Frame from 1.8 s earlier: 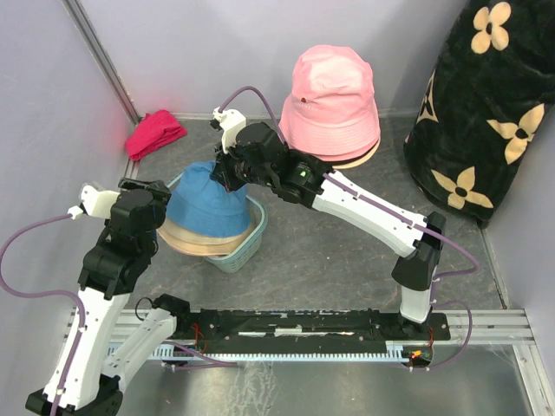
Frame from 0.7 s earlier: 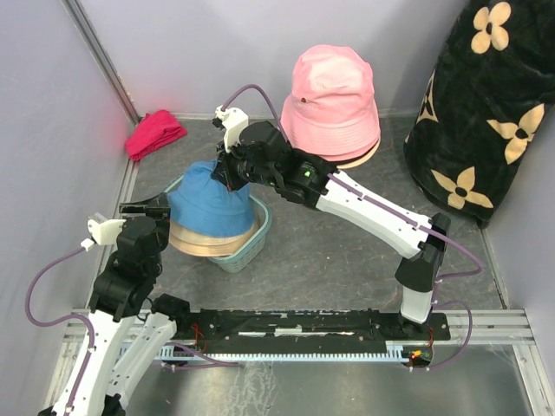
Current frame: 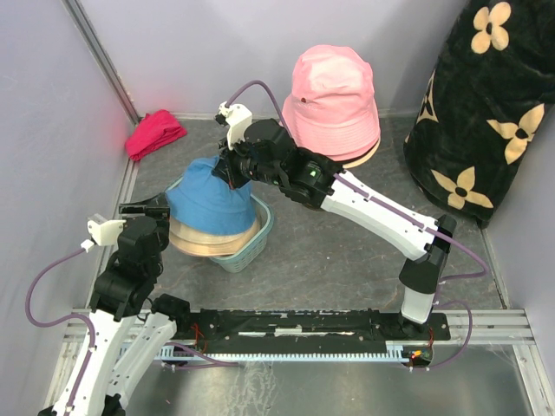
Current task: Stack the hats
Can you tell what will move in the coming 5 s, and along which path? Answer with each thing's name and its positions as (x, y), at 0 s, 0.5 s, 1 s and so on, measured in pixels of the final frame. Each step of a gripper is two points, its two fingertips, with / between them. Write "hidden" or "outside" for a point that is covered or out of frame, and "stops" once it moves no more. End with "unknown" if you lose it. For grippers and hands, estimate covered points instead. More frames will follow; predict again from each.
blue bucket hat: (209, 198) (209, 198) (208, 197) (209, 196) (209, 195) (210, 194) (209, 183) (207, 159) (204, 130) (197, 92) (224, 38)
robot's left gripper: (160, 214)/(161, 194) (158, 217)/(158, 199) (154, 221)/(154, 212) (163, 214)/(163, 208) (167, 211)/(167, 211) (167, 216)/(167, 216) (167, 219)/(167, 219) (167, 219)/(167, 219) (164, 218)/(164, 211) (156, 209)/(157, 198) (154, 202)/(155, 190)
robot's right gripper: (214, 169)/(214, 169) (214, 169)/(214, 169) (215, 167)/(215, 167) (215, 166)/(215, 166) (216, 165)/(216, 165) (218, 162)/(218, 162) (216, 150)/(216, 150) (212, 131)/(212, 131) (214, 96)/(214, 96) (213, 55)/(213, 55) outside

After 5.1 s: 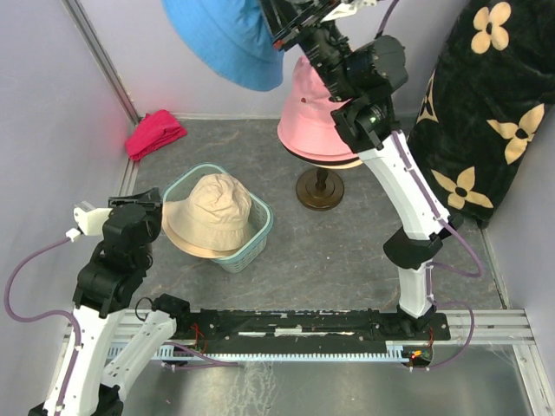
blue bucket hat: (227, 32) (320, 6) (332, 24) (332, 44) (333, 53) (334, 60) stops
robot's left gripper: (154, 201)/(155, 189) (154, 195)/(155, 183) (164, 187)/(165, 175) (170, 178)/(173, 167) (179, 171)/(182, 159) (208, 121)/(212, 108) (264, 67)/(265, 55) (283, 53)/(282, 42) (282, 63)/(284, 51) (294, 56)/(295, 45) (296, 52)/(296, 51)
robot's right gripper: outside outside outside (338, 11)/(338, 11) (334, 25)/(334, 25) (326, 43)/(326, 43) (325, 48)/(325, 48) stops

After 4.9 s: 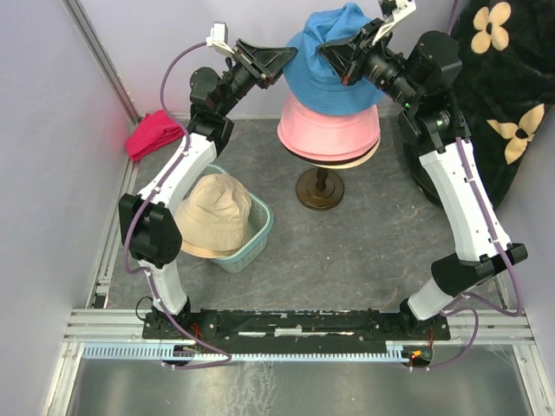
blue bucket hat: (335, 62) (335, 62) (336, 62) (337, 62) (337, 60) (337, 56) (338, 53) (340, 51) (341, 48) (338, 51) (334, 53)
robot's left gripper: (296, 53)/(296, 49) (294, 61)/(294, 61) (292, 57)/(292, 57) (291, 59)/(291, 59) (289, 59)/(289, 59) (288, 58)/(288, 58) (290, 47)/(290, 47) (292, 48)/(292, 48) (290, 45)/(290, 45) (291, 48)/(291, 48) (288, 56)/(288, 56)
robot's right gripper: (321, 46)/(321, 46) (331, 52)/(343, 48) (393, 44)/(410, 49) (410, 80)/(410, 96) (393, 68)/(394, 81) (383, 73)/(385, 83) (384, 58)/(383, 67) (391, 44)/(389, 50) (386, 43)/(385, 48) (371, 48)/(372, 52) (363, 55)/(366, 60)

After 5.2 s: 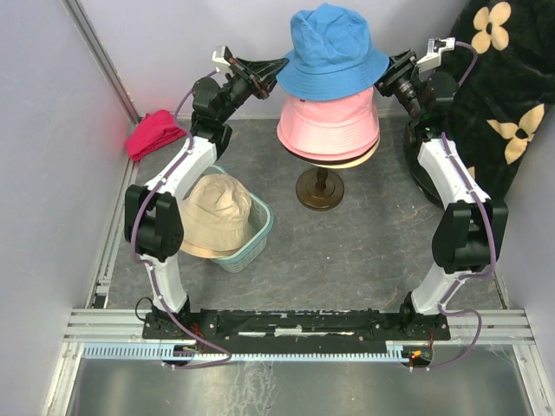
blue bucket hat: (332, 55) (332, 59) (334, 63) (335, 65) (335, 65) (338, 69) (337, 74) (332, 84) (329, 87) (328, 90) (326, 92)
robot's left gripper: (287, 59)/(287, 59) (285, 61)/(285, 61) (286, 63)/(286, 63) (288, 65)/(288, 65) (288, 65)/(288, 65) (294, 67)/(294, 67) (294, 73)/(294, 73) (285, 86)/(285, 86) (282, 90)/(282, 90) (284, 99)/(284, 99) (282, 106)/(282, 106)
robot's right gripper: (359, 59)/(363, 65) (361, 77)/(367, 83) (370, 91)/(377, 97) (394, 88)/(399, 99) (405, 90)/(403, 103) (397, 75)/(393, 89) (387, 77)/(386, 82) (381, 93)/(381, 93) (378, 94)/(378, 94) (375, 97)/(375, 97) (371, 96)/(371, 96)

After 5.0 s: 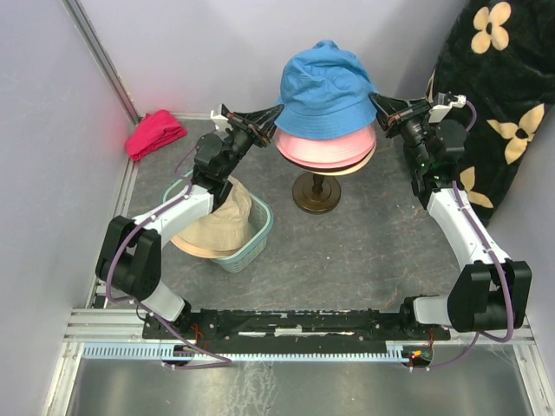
robot's right gripper: (372, 96)/(372, 96) (370, 91)/(370, 91) (379, 92)/(377, 103) (392, 90)/(388, 103) (371, 100)/(367, 114) (372, 95)/(368, 108) (368, 103)/(368, 103) (367, 111)/(367, 111) (365, 116)/(365, 116) stops

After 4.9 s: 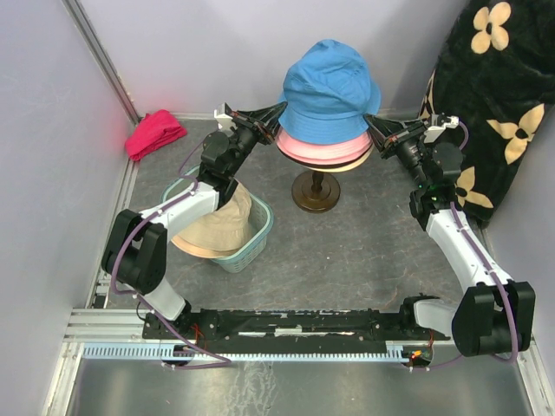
robot's left gripper: (286, 104)/(286, 104) (286, 106)/(286, 106) (285, 101)/(285, 101) (282, 97)/(282, 97) (281, 95)/(281, 95) (283, 93)/(283, 93) (283, 92)/(283, 92) (284, 90)/(284, 90) (285, 90)/(285, 90) (286, 90)/(286, 90) (287, 94)/(287, 94)
robot's right gripper: (365, 119)/(365, 119) (365, 120)/(365, 120) (368, 122)/(368, 124) (383, 118)/(382, 128) (390, 86)/(387, 98) (376, 68)/(371, 80) (367, 73)/(362, 85) (366, 77)/(361, 90) (366, 70)/(361, 78) (360, 75)/(360, 75) (358, 88)/(358, 88)

